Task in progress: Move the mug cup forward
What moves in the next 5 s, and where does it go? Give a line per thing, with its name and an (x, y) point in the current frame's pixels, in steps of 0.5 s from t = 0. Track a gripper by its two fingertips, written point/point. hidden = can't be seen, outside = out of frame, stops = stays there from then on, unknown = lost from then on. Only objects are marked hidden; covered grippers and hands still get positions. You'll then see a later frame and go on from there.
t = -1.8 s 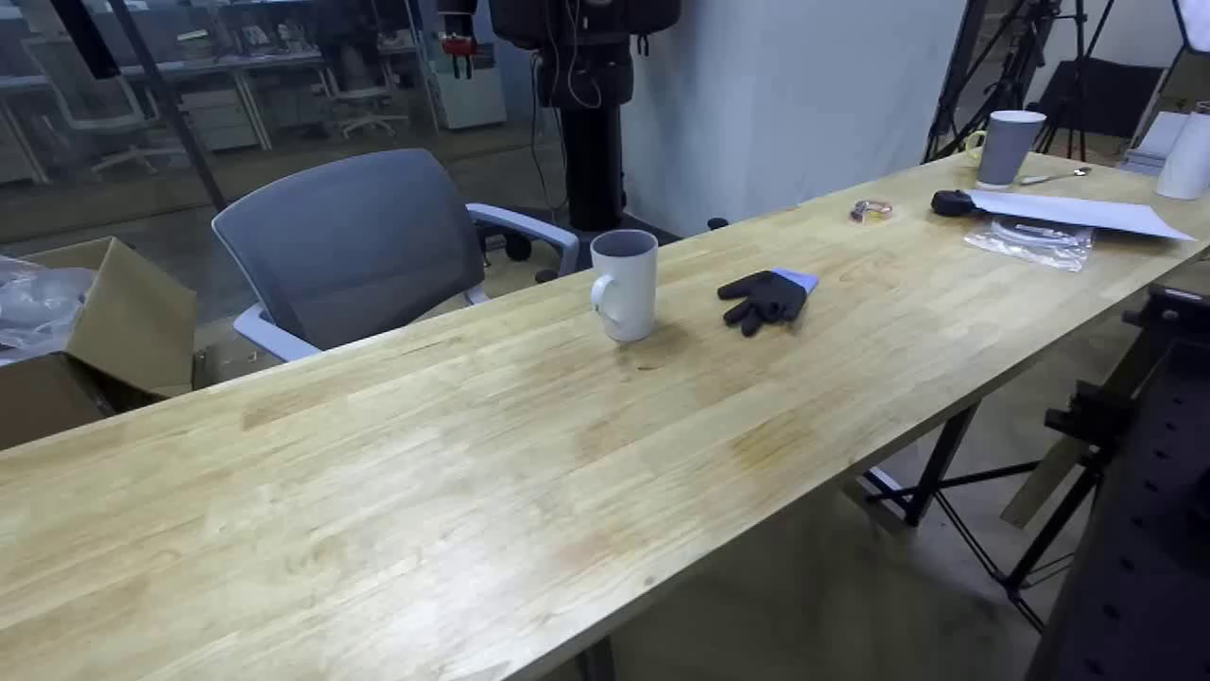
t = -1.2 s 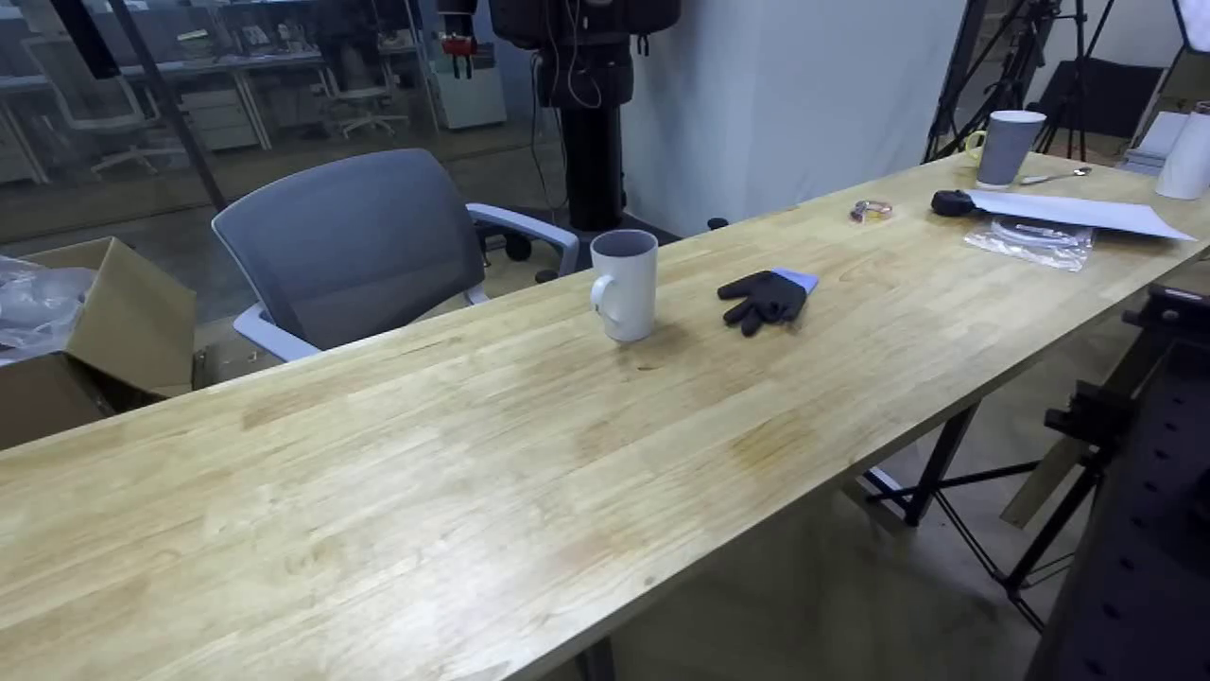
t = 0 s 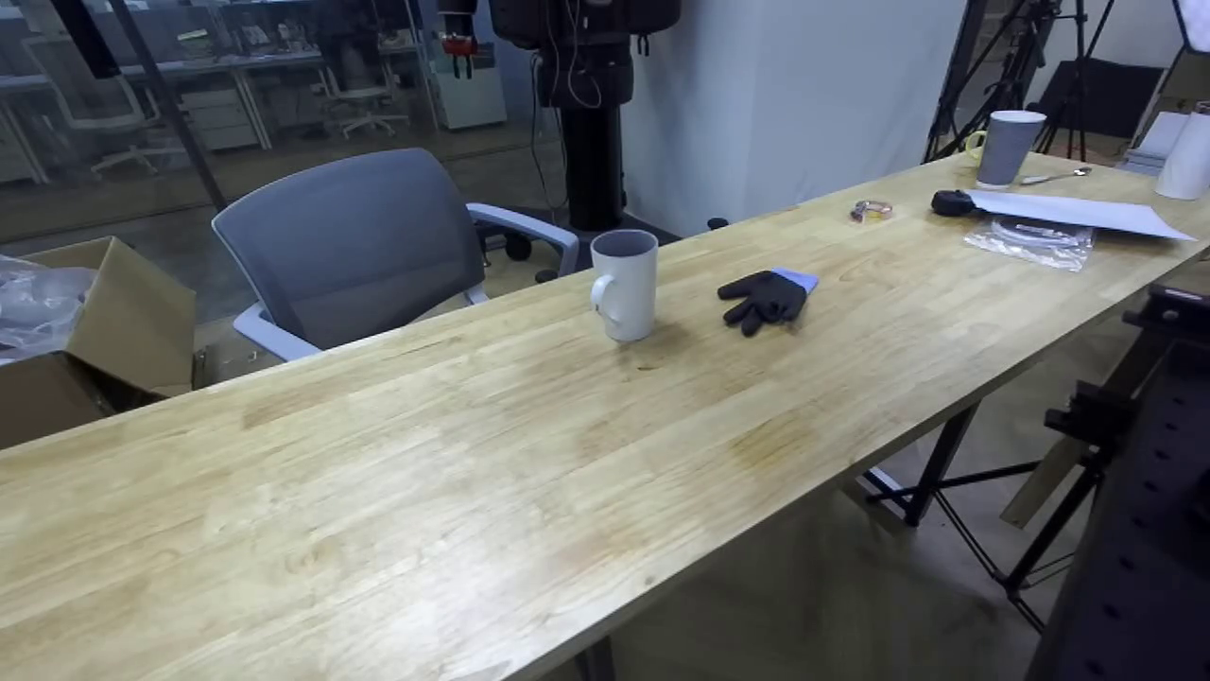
gripper: outside outside outside outside outside outside outside outside outside (668, 30)/(595, 34) (675, 85)/(605, 93)

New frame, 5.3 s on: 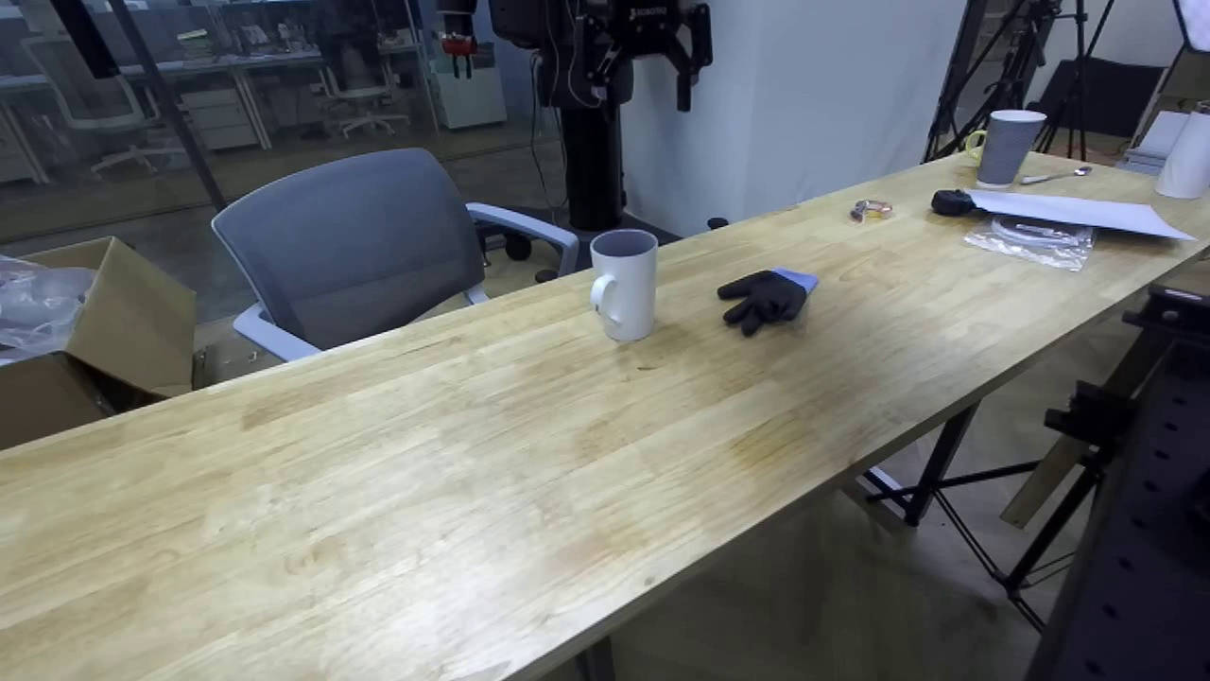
gripper: (682, 112)/(614, 123) (698, 144)/(632, 159) (702, 144)/(637, 161) (704, 161)/(639, 178) (704, 198)/(641, 216) (695, 213)/(634, 230) (691, 227)/(630, 243) (688, 241)/(626, 254) (689, 246)/(627, 257) (691, 254)/(629, 265) (679, 269)/(645, 275)

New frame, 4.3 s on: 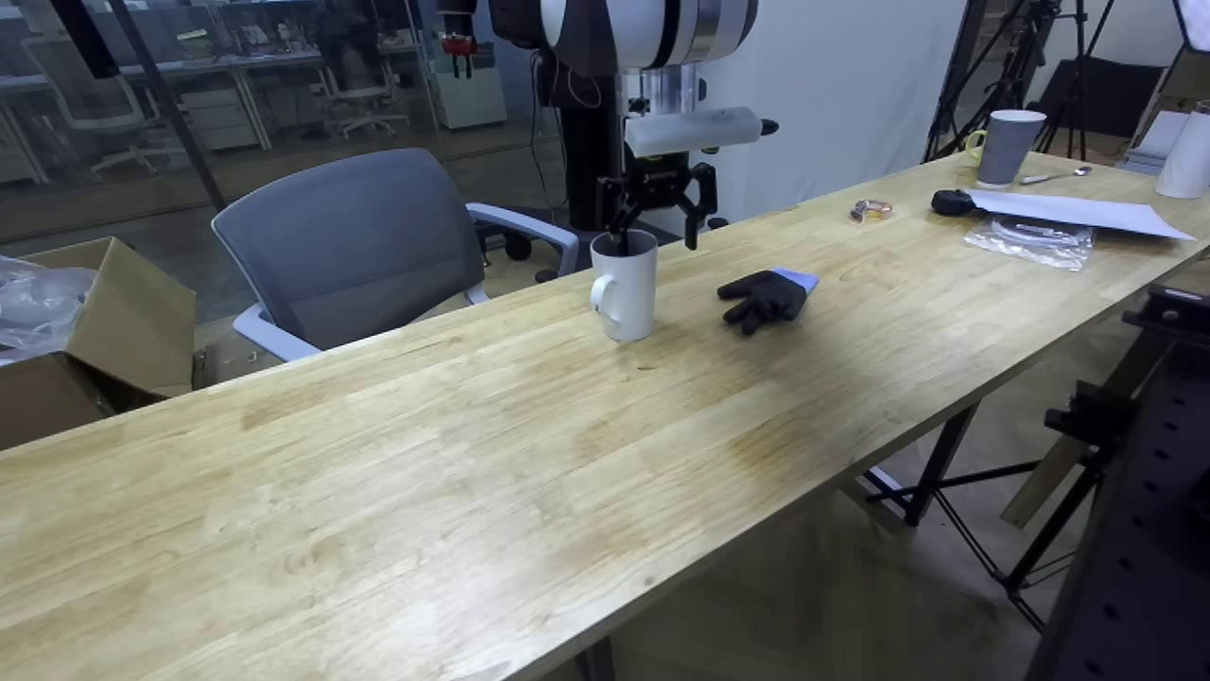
white mug: (624, 286) (626, 286) (629, 287) (631, 287) (625, 277) (618, 266) (626, 269) (643, 281) (670, 308) (687, 329) (688, 333)
gripper: (690, 250)/(628, 261) (683, 266)/(640, 274) (668, 272)/(656, 275) (666, 272)/(659, 274) (660, 262)/(654, 263) (648, 246)/(641, 248) (659, 252)/(653, 254) (679, 262)/(672, 264) (703, 284)/(696, 286) (722, 309)/(715, 311) (723, 312)/(716, 314)

